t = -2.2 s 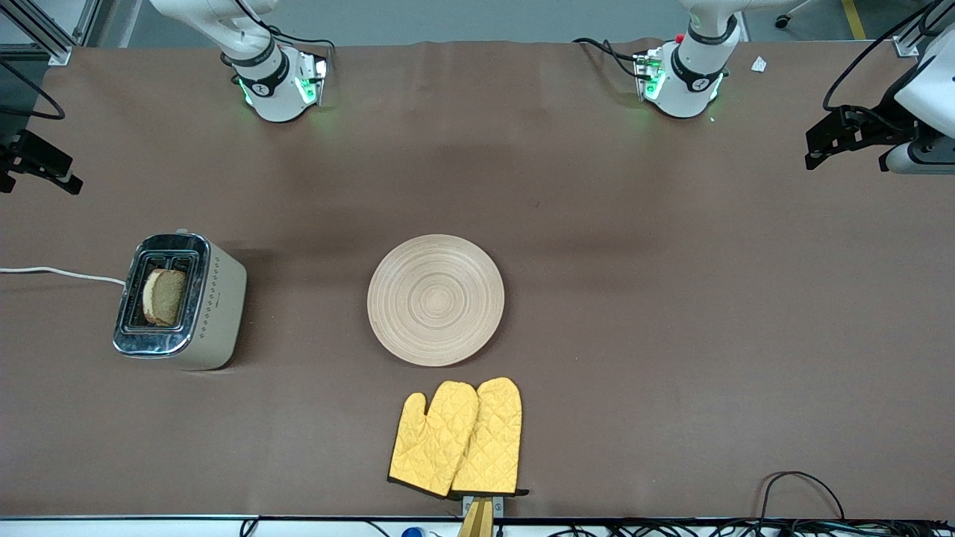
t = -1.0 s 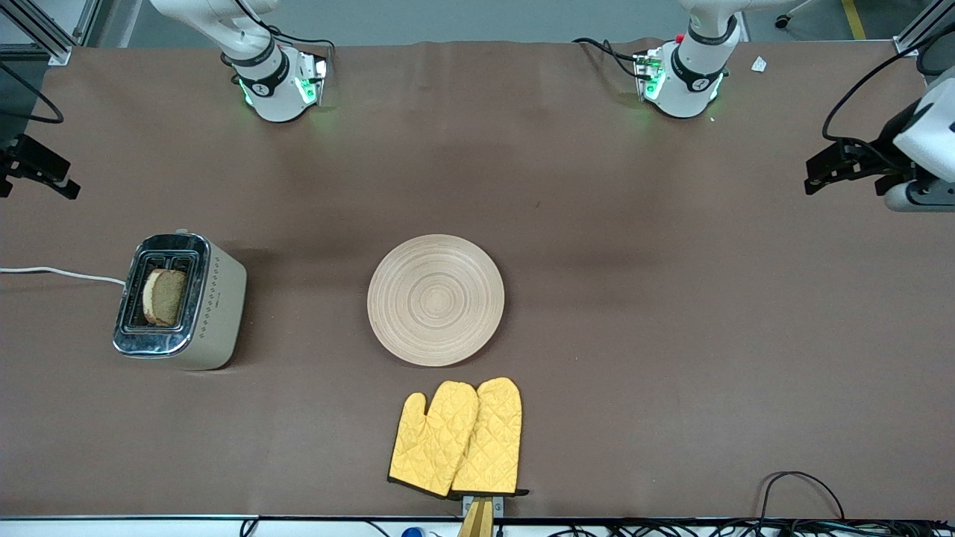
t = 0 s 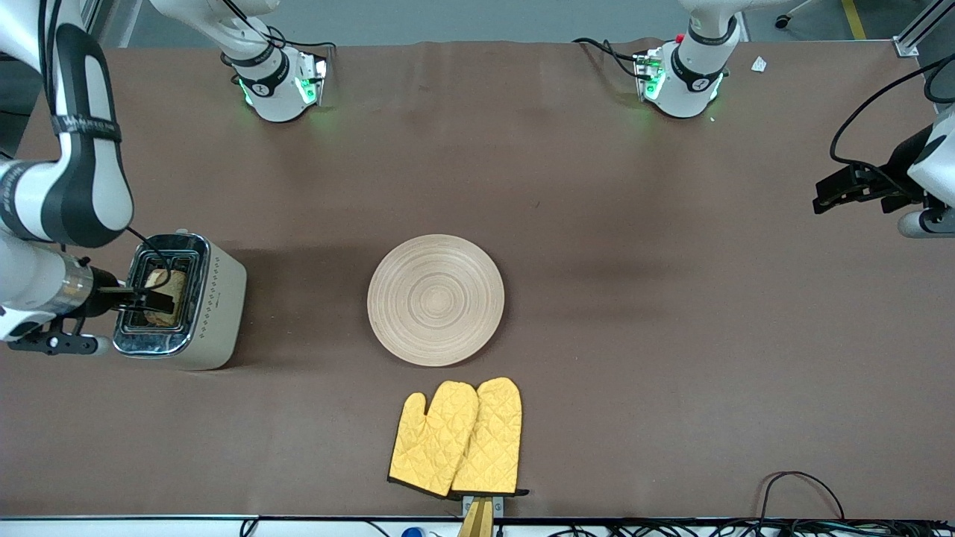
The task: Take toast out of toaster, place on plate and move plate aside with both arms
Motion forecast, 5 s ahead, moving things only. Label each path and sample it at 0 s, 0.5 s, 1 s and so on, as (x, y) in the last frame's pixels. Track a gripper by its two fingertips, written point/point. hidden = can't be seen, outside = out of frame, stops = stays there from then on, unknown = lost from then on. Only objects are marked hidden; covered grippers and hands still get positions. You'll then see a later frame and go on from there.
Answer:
slice of toast: (163, 297) (163, 294) (166, 285) (240, 292) (315, 298) (389, 304) (419, 309) (436, 312) (436, 312) (436, 312) (442, 319)
robot's left gripper: (818, 207)/(880, 207) (818, 211)/(880, 211) (820, 211)/(883, 211) (813, 213)/(873, 214) (738, 249)/(776, 251) (718, 284)/(733, 285) (667, 305)/(674, 305) (579, 318)/(588, 321) (530, 312)/(538, 319) (505, 312)/(515, 318) (488, 305)/(494, 309)
robot's right gripper: (119, 305)/(167, 308) (141, 308)/(156, 307) (138, 291)/(142, 291) (179, 261)/(183, 261) (310, 282)/(314, 283) (380, 293)/(384, 295) (410, 298)/(434, 312) (358, 308)/(398, 332) (192, 314)/(242, 329) (74, 277)/(128, 284) (32, 210)/(91, 212)

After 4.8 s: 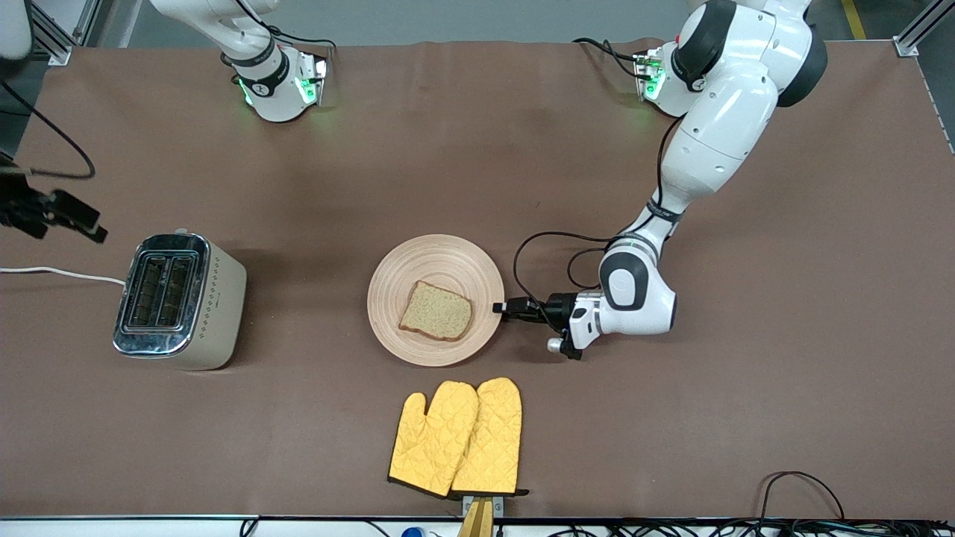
slice of toast: (436, 312) (452, 331) (468, 351) (532, 363) (624, 370) (694, 374) (702, 369) (709, 364) stops
round wooden plate: (436, 300) (450, 320) (465, 340) (528, 352) (620, 359) (690, 363) (700, 358) (707, 354) stops
robot's left gripper: (492, 307)/(500, 311) (488, 307)/(490, 308) (511, 331)/(512, 332) (594, 367)/(595, 368) (704, 369)/(705, 369) (755, 350)/(755, 350) (765, 342)/(766, 343) (798, 346)/(818, 355) (814, 360)/(853, 368) (784, 353)/(833, 358) (792, 302)/(850, 306)
robot's right gripper: (45, 234)/(101, 239) (14, 184)/(75, 186) (2, 196)/(66, 199) outside/(53, 196) outside/(42, 197) outside/(49, 198) outside/(58, 194) outside/(64, 188) stops

